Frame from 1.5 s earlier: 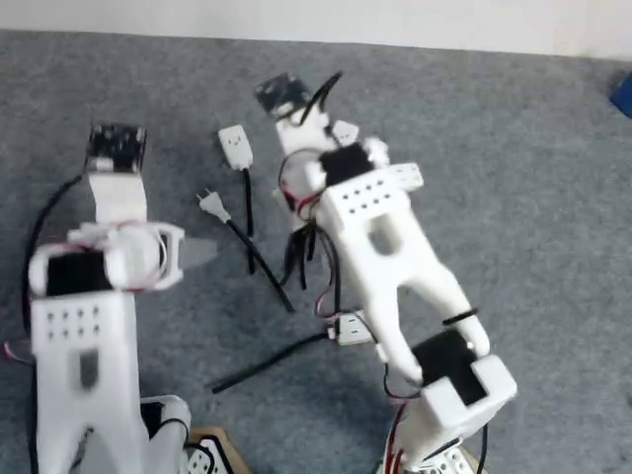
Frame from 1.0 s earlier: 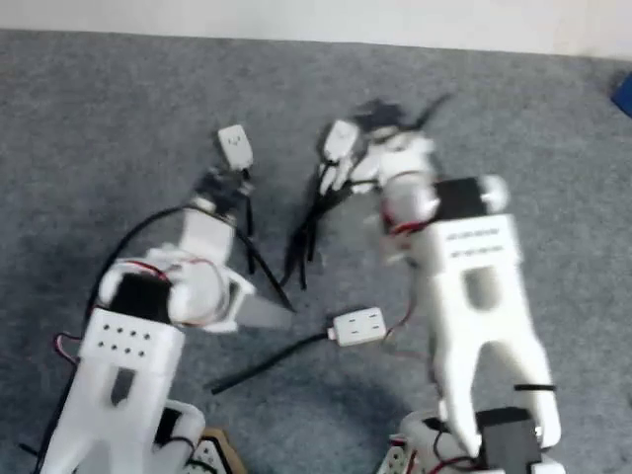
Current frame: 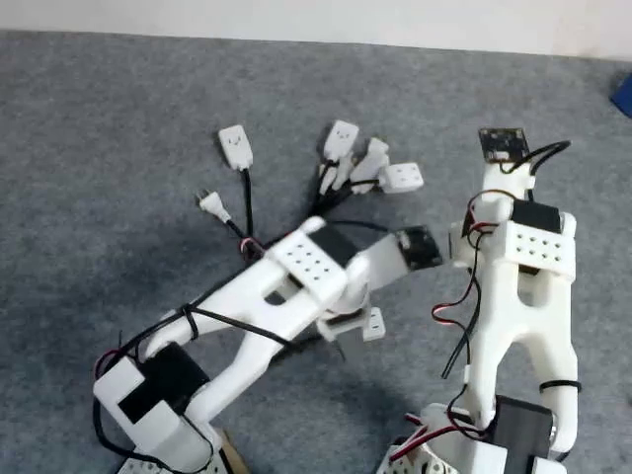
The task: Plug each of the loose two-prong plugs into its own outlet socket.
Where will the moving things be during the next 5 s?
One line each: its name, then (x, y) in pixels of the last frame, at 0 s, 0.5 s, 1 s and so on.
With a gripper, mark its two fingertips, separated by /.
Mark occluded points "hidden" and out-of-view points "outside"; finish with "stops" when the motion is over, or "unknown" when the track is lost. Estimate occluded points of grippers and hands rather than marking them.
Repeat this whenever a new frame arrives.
white three-outlet socket with black cord: (357, 327) hidden hidden hidden hidden (341, 283) (341, 283) (341, 283) hidden hidden hidden
left gripper: (345, 359)/(333, 332) (343, 348)/(332, 317) (342, 336)/(331, 301) (340, 322)/(328, 290) (334, 304)/(325, 283) (329, 286)/(321, 276) (299, 271)/(293, 272) (272, 261)/(269, 270) (262, 259)/(259, 267) (273, 265)/(270, 274) (283, 273)/(279, 282)
right gripper: (459, 258)/(471, 245) (464, 258)/(476, 246) (468, 259)/(480, 246) (468, 260)/(480, 247) (460, 260)/(472, 247) (453, 260)/(465, 247) (374, 253)/(386, 240) (310, 262)/(322, 249) (294, 296)/(306, 283) (290, 310)/(301, 297) (283, 314)/(300, 295)

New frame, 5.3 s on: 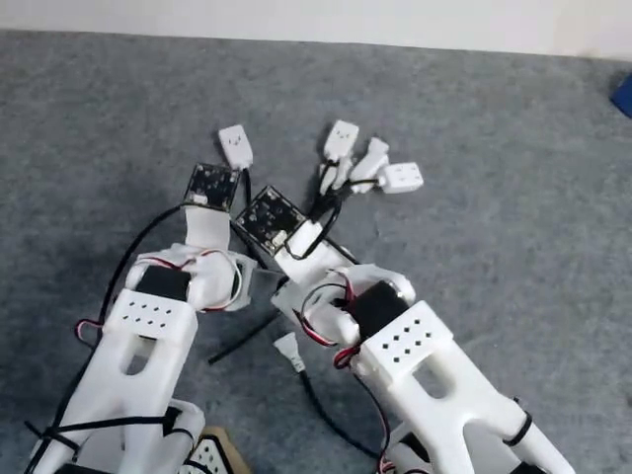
left gripper: (286, 275)/(281, 285) (252, 255)/(250, 268) (252, 255)/(250, 268) (252, 255)/(250, 268) (244, 249)/(242, 261) (236, 243)/(234, 253) (234, 242)/(232, 251) (258, 257)/(256, 269) (271, 268)/(268, 276) stops
right gripper: (278, 312)/(299, 287) (311, 365)/(329, 328) (296, 367)/(315, 337) (281, 369)/(300, 346) (297, 336)/(313, 316) (312, 303)/(326, 286) (315, 271)/(327, 257) (280, 252)/(292, 237) (290, 258)/(302, 244) (290, 287)/(300, 272) (272, 319)/(283, 303)

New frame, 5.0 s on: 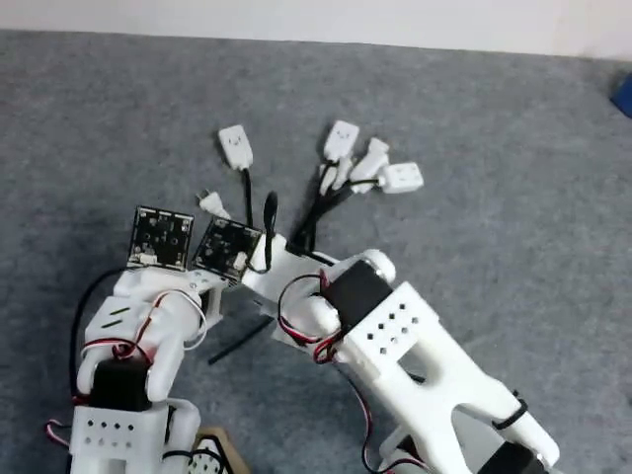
white three-outlet socket with black cord: hidden hidden hidden hidden (341, 283) (341, 283) (341, 283) (341, 283) (338, 286) (323, 302) (313, 316)
left gripper: (270, 264)/(267, 272) (270, 266)/(267, 274) (261, 265)/(258, 274) (252, 265)/(249, 275) (243, 264)/(240, 275) (247, 260)/(244, 272) (250, 256)/(248, 269) (250, 256)/(248, 269) (250, 256)/(248, 269) (248, 255)/(246, 268) (243, 253)/(241, 265)
right gripper: (271, 318)/(281, 302) (266, 304)/(278, 289) (285, 289)/(299, 277) (305, 273)/(321, 265) (323, 259)/(341, 254) (326, 267)/(344, 262) (329, 275)/(347, 270) (333, 273)/(351, 268) (335, 272)/(353, 267) (316, 287)/(334, 281) (307, 295)/(324, 289)

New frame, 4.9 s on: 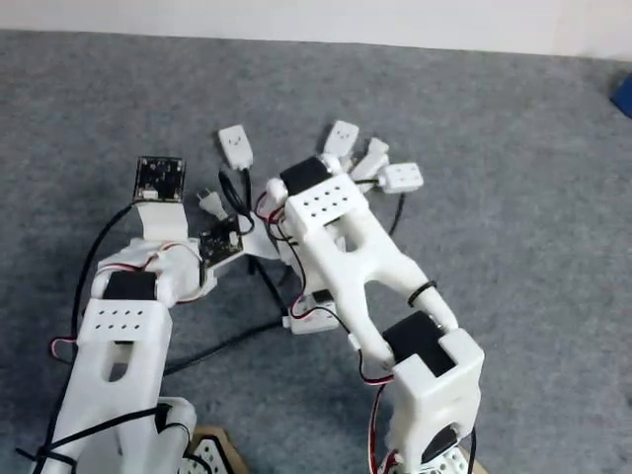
left gripper: (244, 254)/(242, 266) (240, 252)/(238, 264) (237, 250)/(235, 262) (241, 253)/(239, 264) (248, 257)/(246, 267) (254, 261)/(252, 270) (256, 261)/(254, 270) (256, 260)/(254, 269) (258, 259)/(256, 267) stops
right gripper: (306, 301)/(324, 295) (309, 279)/(325, 271) (312, 257)/(326, 246) (323, 260)/(335, 246) (336, 269)/(345, 252) (350, 279)/(356, 258) (349, 278)/(355, 257) (343, 267)/(350, 248) (313, 253)/(323, 235) (292, 280)/(302, 264) (282, 304)/(293, 288)

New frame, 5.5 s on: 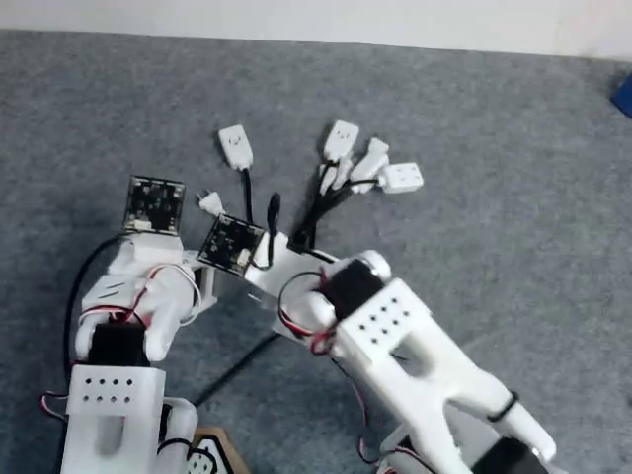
left gripper: (255, 255)/(253, 264) (259, 259)/(257, 267) (259, 254)/(257, 263) (260, 250)/(258, 258) (253, 243)/(251, 252) (244, 238)/(243, 247) stops
right gripper: (272, 313)/(281, 296) (270, 313)/(280, 297) (286, 306)/(298, 293) (302, 300)/(315, 288) (305, 295)/(321, 288) (301, 292)/(319, 291) (300, 296)/(317, 298) (301, 305)/(318, 307) (301, 309)/(319, 311) (301, 311)/(319, 313) (297, 313)/(315, 315)

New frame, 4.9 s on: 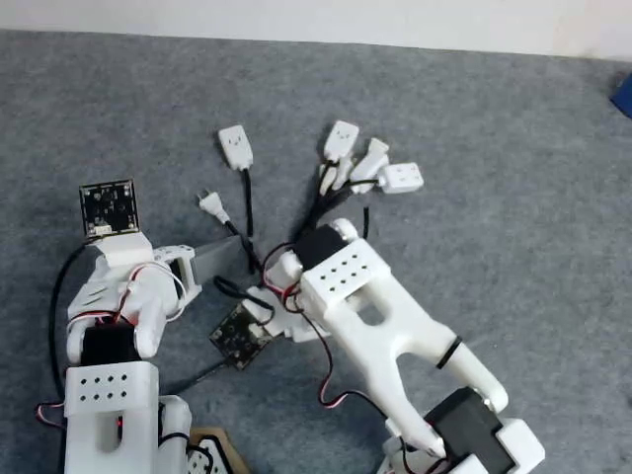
white three-outlet socket with black cord: (311, 325) (307, 328) (308, 331) (313, 338) (316, 340) (319, 337) (316, 317) stops
white two-prong plug with black cord: hidden hidden hidden hidden hidden (316, 312) (313, 290) (312, 288) (312, 288) (312, 288) hidden
left gripper: (241, 236)/(241, 246) (241, 236)/(241, 246) (241, 236)/(241, 246) (239, 235)/(239, 245) (239, 235)/(239, 245) (239, 235)/(239, 245) (263, 248)/(261, 257) (298, 355)/(292, 364) (294, 339)/(287, 346) (300, 334)/(293, 330) (299, 341)/(293, 322)
right gripper: (300, 312)/(318, 314) (288, 315)/(306, 317) (291, 308)/(310, 309) (296, 318)/(320, 316) (300, 322)/(328, 318) (301, 301)/(331, 290) (415, 238)/(434, 205) (390, 324)/(401, 290) (385, 312)/(387, 281) stops

